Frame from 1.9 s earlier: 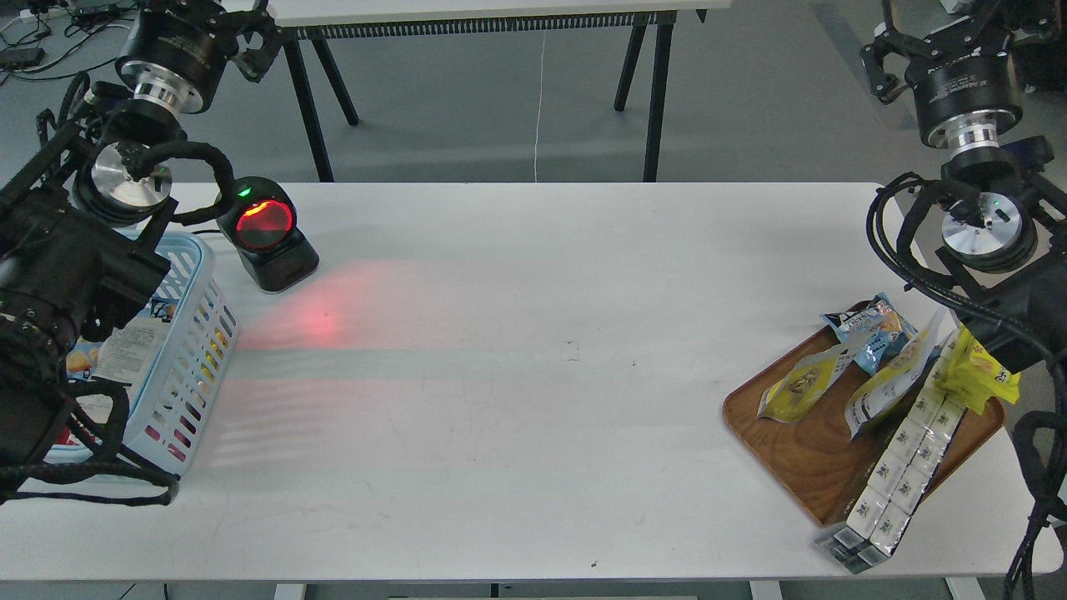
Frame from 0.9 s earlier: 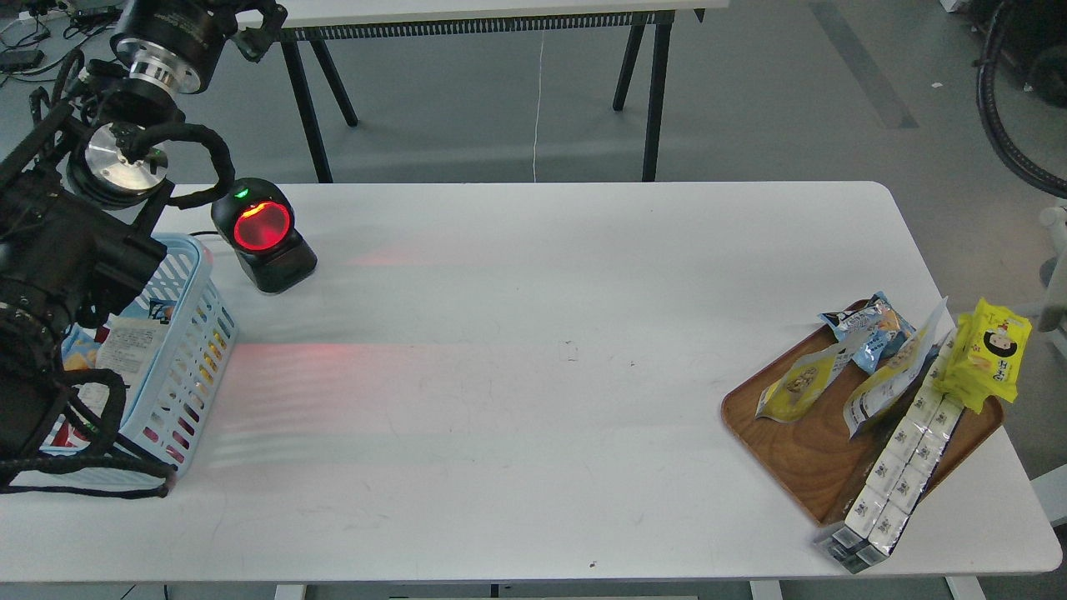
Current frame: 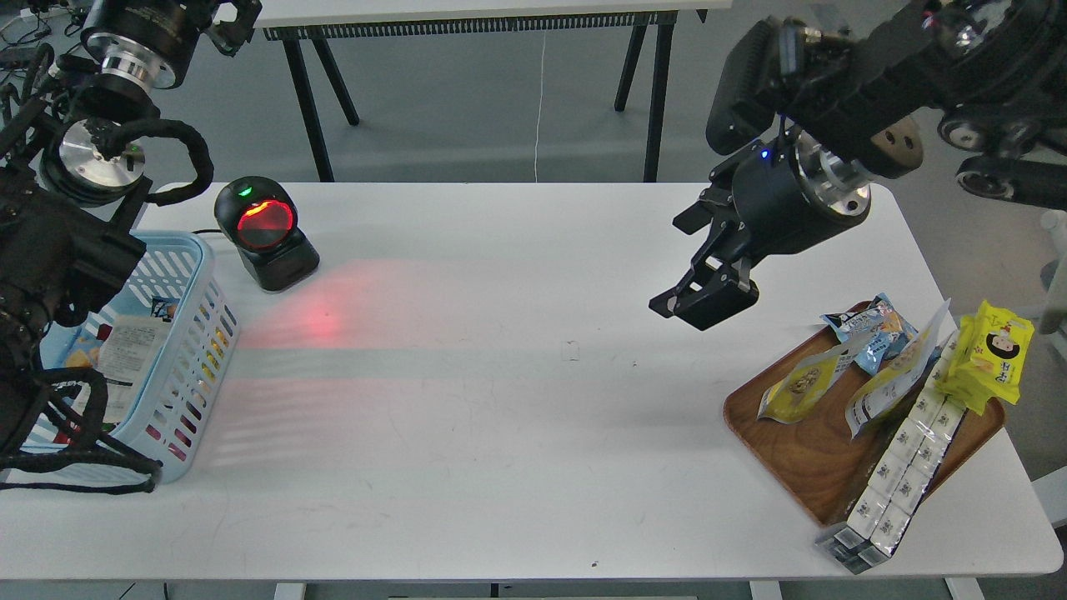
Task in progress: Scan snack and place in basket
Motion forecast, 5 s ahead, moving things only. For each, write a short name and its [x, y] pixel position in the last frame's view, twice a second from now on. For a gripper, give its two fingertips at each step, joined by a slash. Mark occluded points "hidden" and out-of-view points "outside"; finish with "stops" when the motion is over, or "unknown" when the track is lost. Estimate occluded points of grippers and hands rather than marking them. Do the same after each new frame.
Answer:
yellow and white snack pouch: [810, 378] [810, 378] [810, 378] [802, 367] [811, 344] [783, 312] [704, 276] [624, 276] [554, 291] [518, 324] [523, 325]
robot's right gripper: [665, 301]/[686, 224] [760, 390]/[758, 312] [806, 378]/[810, 318] [815, 348]/[816, 342] [812, 316]/[812, 314] [796, 272]/[796, 272] [734, 239]/[734, 239] [628, 249]/[628, 249] [542, 259]/[542, 259] [524, 281]/[524, 281] [528, 286]/[528, 285]

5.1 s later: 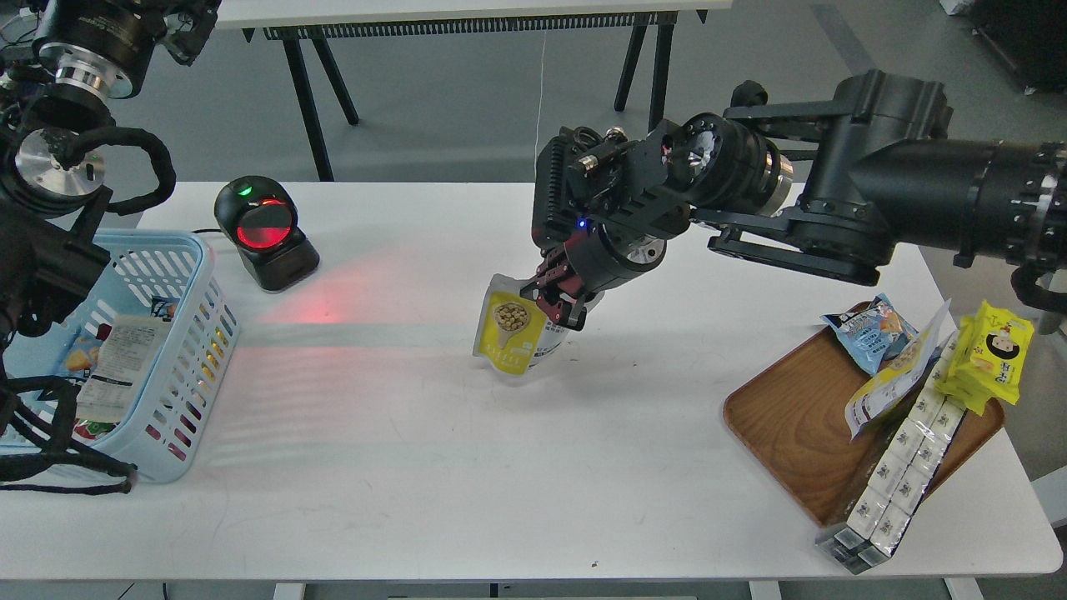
yellow and white snack pouch: [523, 325] [544, 335] [547, 343] [547, 343] [547, 343] [547, 343] [547, 343] [547, 343] [547, 343] [547, 339] [544, 335]
robot's left gripper: outside outside outside outside outside outside [615, 224]/[561, 168] [574, 340]/[550, 275] [554, 340]/[541, 304] [543, 311]/[543, 311] [540, 307]/[540, 307]
robot's right gripper: [528, 285]/[528, 284] [527, 289]/[528, 284] [509, 257]/[528, 184] [575, 92]/[621, 80] outside outside outside [974, 21]/[878, 60] [955, 19]/[861, 58] [958, 13]/[864, 53] [967, 12]/[871, 52]

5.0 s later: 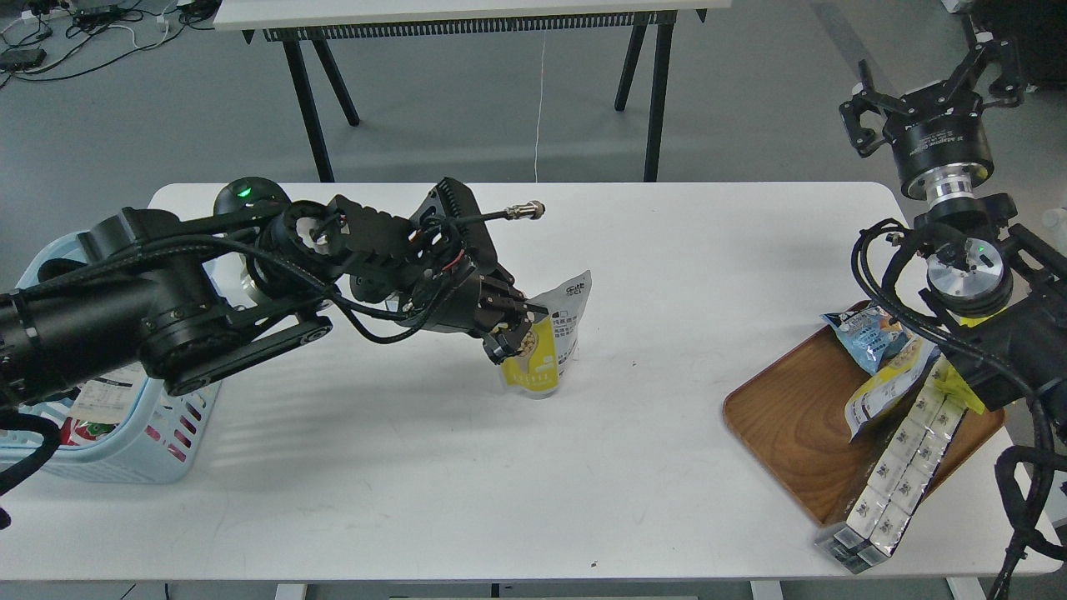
yellow and white snack pouch: [544, 335] [462, 274] [391, 250] [378, 256] [376, 266] [365, 257] [331, 241] [315, 226] [242, 166] [152, 168] [136, 231]
robot's left gripper: [540, 306]/[540, 306] [445, 242]/[445, 242] [380, 221]/[380, 221] [363, 216]/[363, 216] [364, 237]/[364, 237] [356, 228]/[356, 228] [318, 212]/[318, 212] [301, 194]/[301, 194] [220, 131]/[220, 131] [43, 129]/[43, 129] [69, 234]/[69, 234]
robot's right gripper: [967, 12]/[871, 52] [988, 7]/[890, 50] outside/[919, 42] outside/[915, 41] outside/[915, 39] outside/[914, 39] outside/[908, 38] outside/[901, 42] stops

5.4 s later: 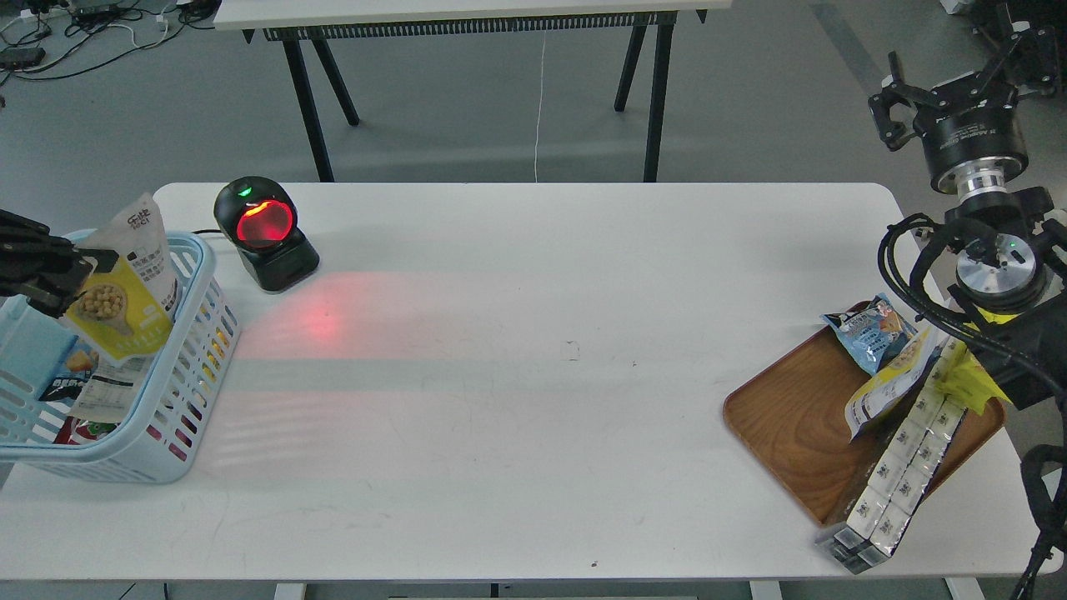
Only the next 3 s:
yellow and white snack pouch: [123, 283] [117, 305] [126, 310] stops
robot's left gripper: [102, 252]/[102, 252] [115, 248]/[103, 239] [115, 80]/[55, 81] outside outside outside/[267, 22] unknown
robot's right gripper: [1003, 1]/[903, 43] [999, 5]/[900, 47] outside/[904, 41] outside outside outside unknown

